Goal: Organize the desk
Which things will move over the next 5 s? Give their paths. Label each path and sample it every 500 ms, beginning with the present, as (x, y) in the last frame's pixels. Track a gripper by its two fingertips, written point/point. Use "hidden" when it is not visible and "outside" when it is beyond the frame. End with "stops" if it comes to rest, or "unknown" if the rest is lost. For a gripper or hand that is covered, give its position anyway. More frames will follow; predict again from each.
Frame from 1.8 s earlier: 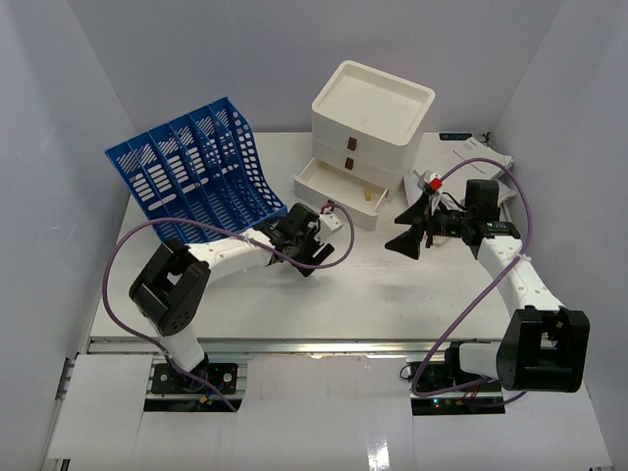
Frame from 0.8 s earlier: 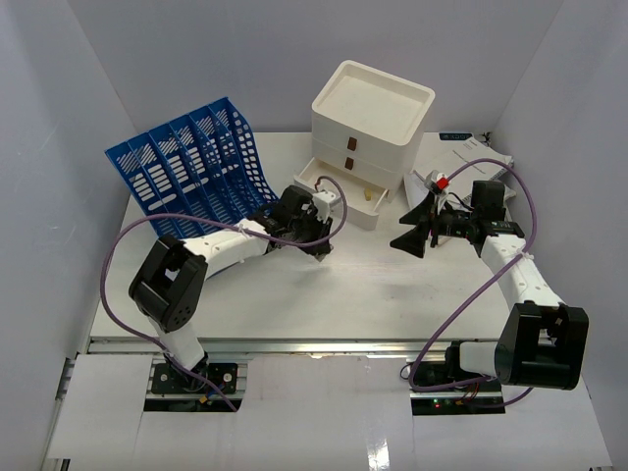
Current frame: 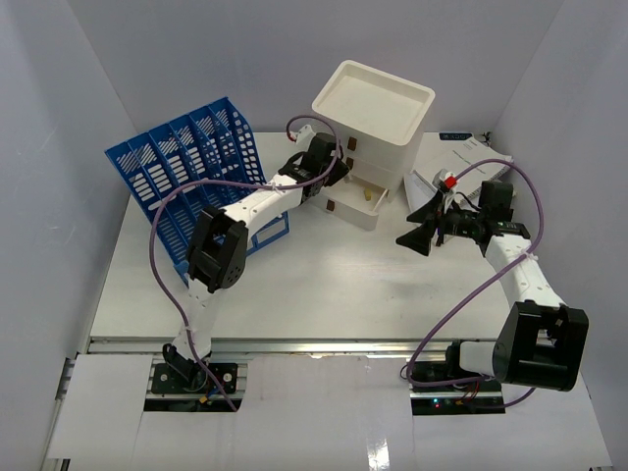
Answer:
small white eraser: (349, 178) (349, 194) (349, 195) (349, 195) (351, 192) hidden hidden hidden hidden hidden hidden
white drawer with brown handle: (341, 192) (341, 192) (341, 192) (343, 192) (345, 190) (355, 178) (358, 174) stops
robot's left gripper: (340, 170)/(345, 167) (331, 174)/(354, 159) (333, 212)/(336, 213) (325, 227)/(328, 228) (331, 211)/(338, 212) (338, 185)/(354, 186) (339, 182)/(355, 180) (325, 166)/(347, 170) (307, 176)/(328, 187) (274, 228)/(297, 240) (274, 238)/(294, 247)
robot's right gripper: (396, 239)/(407, 218) (397, 242)/(408, 220) (367, 184)/(385, 153) (350, 148)/(369, 122) (360, 134)/(364, 128) (359, 135)/(363, 129) (359, 134)/(363, 129) (373, 155)/(398, 130) (391, 225)/(421, 213) (398, 215)/(419, 208) (409, 210)/(410, 210)

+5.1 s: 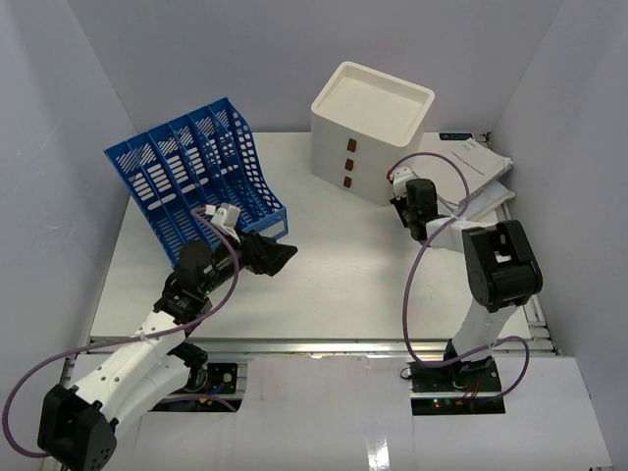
translucent document pouch: (455, 201) (439, 214) (422, 226) (403, 225) (396, 231) (384, 244) (328, 206) (265, 161) (205, 124) (211, 125) (240, 139)
white spiral-bound booklet: (462, 173) (453, 183) (444, 193) stops
robot's left gripper: (276, 240)/(296, 248) (292, 250)/(309, 249) (317, 234)/(333, 226) (337, 210)/(352, 234) (355, 209)/(361, 231) (355, 240)/(355, 240) (320, 222)/(320, 222) (241, 135)/(241, 135) (187, 124)/(187, 124) (200, 128)/(200, 128) (252, 131)/(252, 131)
robot's right gripper: (409, 210)/(410, 210) (409, 206)/(410, 205) (393, 228)/(394, 227) (393, 206)/(393, 205) (390, 207)/(390, 205) (387, 196)/(388, 195) (386, 197)/(413, 169) (393, 221)/(418, 197) (391, 230)/(414, 208) stops

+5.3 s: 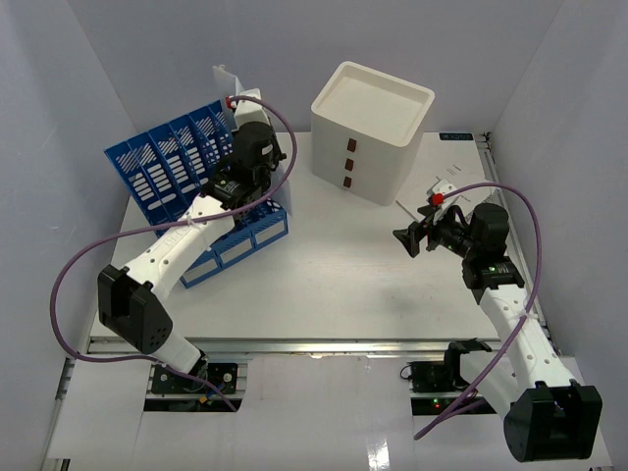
translucent document pouch: (254, 145) (245, 139) (243, 144) (246, 155) stops
white spiral-bound booklet: (443, 194) (443, 194) (443, 194) (443, 194) (443, 194) (443, 195) (446, 207) (440, 216) (426, 224) (402, 236) (374, 245)
robot's left gripper: (268, 136)/(268, 136) (259, 135)/(259, 135) (249, 151)/(270, 150) (269, 170)/(300, 181) (281, 236)/(303, 247) (282, 244)/(302, 253) (297, 250)/(314, 254) (334, 245)/(348, 243) (349, 255)/(363, 250) (363, 234)/(379, 231) (362, 228)/(381, 218)
robot's right gripper: (394, 230)/(418, 209) (395, 230)/(419, 209) (398, 230)/(422, 210) (428, 222)/(460, 224) (447, 215)/(471, 229) (453, 221)/(459, 226) (462, 234)/(463, 235) (459, 236)/(459, 236) (449, 228)/(450, 228) (420, 235)/(421, 235) (392, 239)/(393, 238)

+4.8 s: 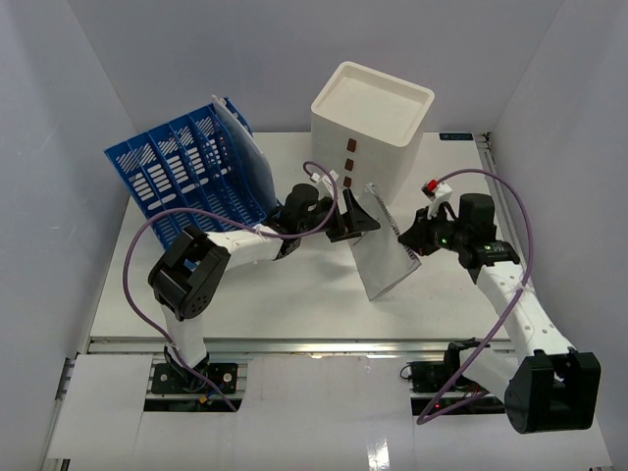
white spiral-bound booklet: (381, 242) (369, 247) (371, 246) (363, 246) (333, 228) (262, 167) (225, 125) (200, 93) (198, 92) (212, 117) (219, 142)
robot's left gripper: (362, 233)/(379, 226) (357, 228)/(378, 213) (351, 233)/(375, 216) (361, 239)/(363, 239) (343, 233)/(344, 234) (271, 179)/(273, 180) (226, 121)/(228, 122) (203, 93)/(206, 93) (195, 90)/(197, 90) (220, 107)/(222, 107) (219, 131)/(235, 128)
robot's right gripper: (400, 238)/(401, 237) (383, 238)/(384, 237) (365, 239)/(366, 238) (352, 258)/(359, 237) (378, 246)/(393, 209) (381, 251)/(397, 219) (377, 261)/(390, 230) (379, 260)/(392, 229) stops

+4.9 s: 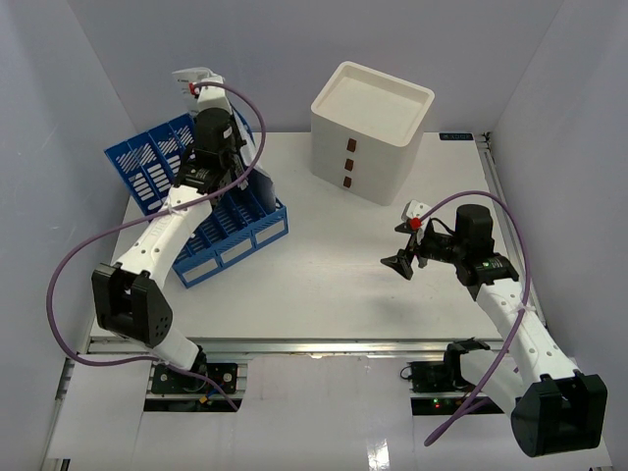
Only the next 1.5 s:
white spiral-bound booklet: (214, 132) (234, 170) (231, 177) (234, 177)
robot's left gripper: (227, 123)/(228, 123) (218, 143)/(252, 138) (245, 203)/(272, 217) (253, 231)/(275, 253)
robot's right gripper: (381, 259)/(395, 228) (383, 257)/(398, 227) (407, 234)/(431, 216) (428, 232)/(460, 225)

